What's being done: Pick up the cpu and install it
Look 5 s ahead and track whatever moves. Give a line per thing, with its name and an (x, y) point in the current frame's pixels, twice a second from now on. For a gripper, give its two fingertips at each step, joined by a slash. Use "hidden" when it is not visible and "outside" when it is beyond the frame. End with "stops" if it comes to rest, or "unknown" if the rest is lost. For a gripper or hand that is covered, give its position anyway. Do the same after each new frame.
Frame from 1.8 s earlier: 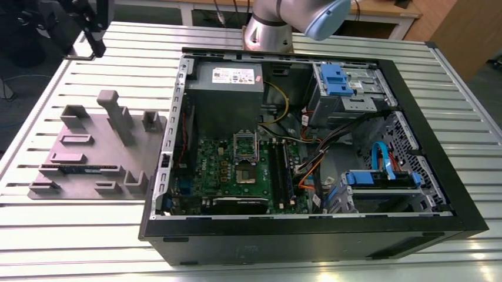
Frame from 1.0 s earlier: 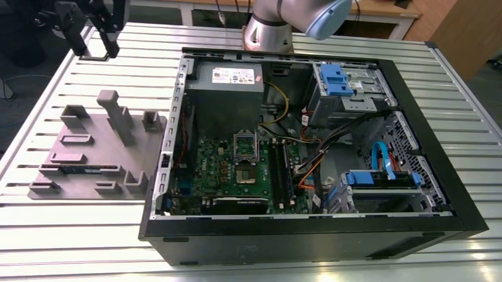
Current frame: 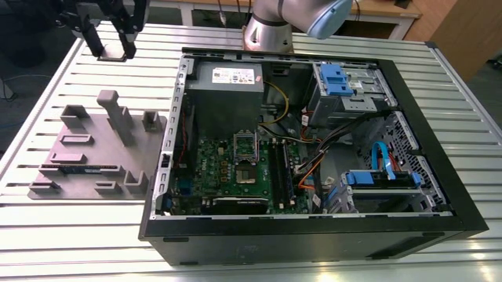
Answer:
square silver CPU chip: (113, 52) (121, 53) (130, 54) (139, 54) (147, 55) (157, 55) (166, 55) (175, 55) (184, 55) (193, 56) (202, 57)
gripper: (132, 61)/(104, 61) (140, 61)/(113, 61) (149, 62)/(121, 61) (157, 62)/(130, 61) (166, 62)/(138, 61) (174, 62)/(147, 61) (183, 62)/(155, 61) (191, 62)/(164, 61) (200, 62)/(173, 62) (209, 62)/(183, 62) (219, 63)/(192, 62)

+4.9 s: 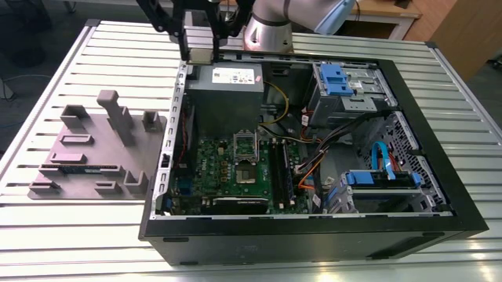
square silver CPU chip: (200, 56) (210, 57) (221, 57) (233, 57) (243, 58) (253, 58) (259, 58) (263, 59) (263, 59) (263, 61) (262, 65)
gripper: (217, 63)/(190, 62) (226, 63)/(199, 62) (236, 63)/(209, 62) (249, 63)/(223, 62) (258, 63)/(232, 62) (267, 63)/(241, 63) (275, 63)/(249, 63) (276, 63)/(250, 63) (276, 64)/(250, 63) (276, 66)/(250, 66) (275, 70)/(250, 69)

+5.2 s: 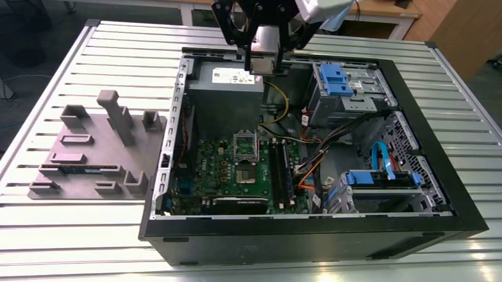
square silver CPU chip: (262, 67) (262, 70) (261, 73) (261, 74) (261, 76) (260, 77) (260, 77) (260, 78) stops
gripper: (275, 71)/(250, 71) (275, 75)/(250, 74) (274, 78)/(249, 77) (274, 80)/(249, 79) (274, 80)/(249, 79) (274, 81)/(249, 80) (273, 82)/(249, 81) (273, 82)/(249, 82) stops

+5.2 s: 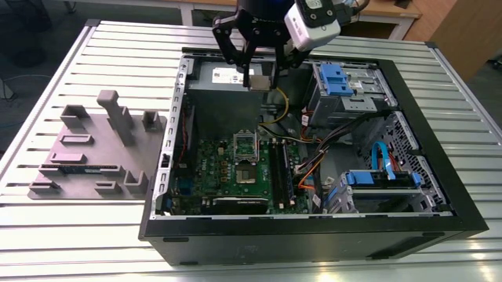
square silver CPU chip: (260, 82) (260, 84) (260, 85) (260, 85) (259, 86) (258, 90) (258, 93) (258, 96) (257, 98) stops
gripper: (273, 87)/(249, 87) (272, 89)/(249, 89) (272, 89)/(249, 89) (272, 89)/(249, 89) (272, 91)/(249, 91) (272, 95)/(249, 94) (271, 98)/(248, 98) (271, 101)/(248, 100) (271, 103)/(248, 102) stops

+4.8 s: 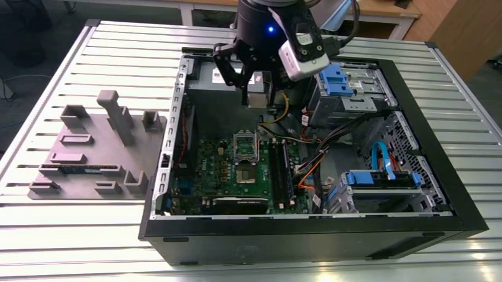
square silver CPU chip: (257, 100) (257, 101) (257, 102) (257, 103) (257, 105) (256, 109) (256, 114) (255, 118) (255, 122) (254, 127) (254, 128)
gripper: (270, 105)/(248, 104) (270, 105)/(248, 105) (270, 106)/(248, 105) (270, 107)/(248, 106) (270, 109)/(248, 109) (270, 113)/(248, 113) (269, 118)/(247, 118) (269, 123)/(247, 123) (268, 128)/(246, 127) (267, 132)/(246, 131) (267, 132)/(246, 131)

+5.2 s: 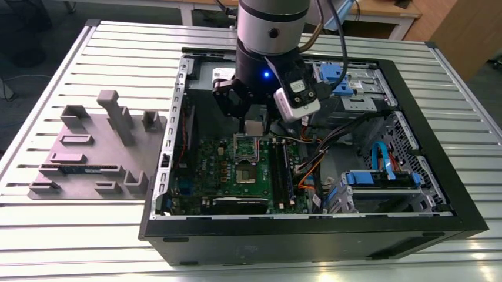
square silver CPU chip: (254, 128) (254, 129) (252, 129) (250, 129) (250, 129) (250, 130) (250, 133) (250, 135) stops
gripper: (267, 132)/(246, 132) (267, 133)/(246, 133) (266, 133)/(245, 133) (264, 133)/(243, 133) (264, 133)/(243, 133) (264, 134)/(243, 133) (264, 136)/(243, 136) (264, 139)/(243, 139) stops

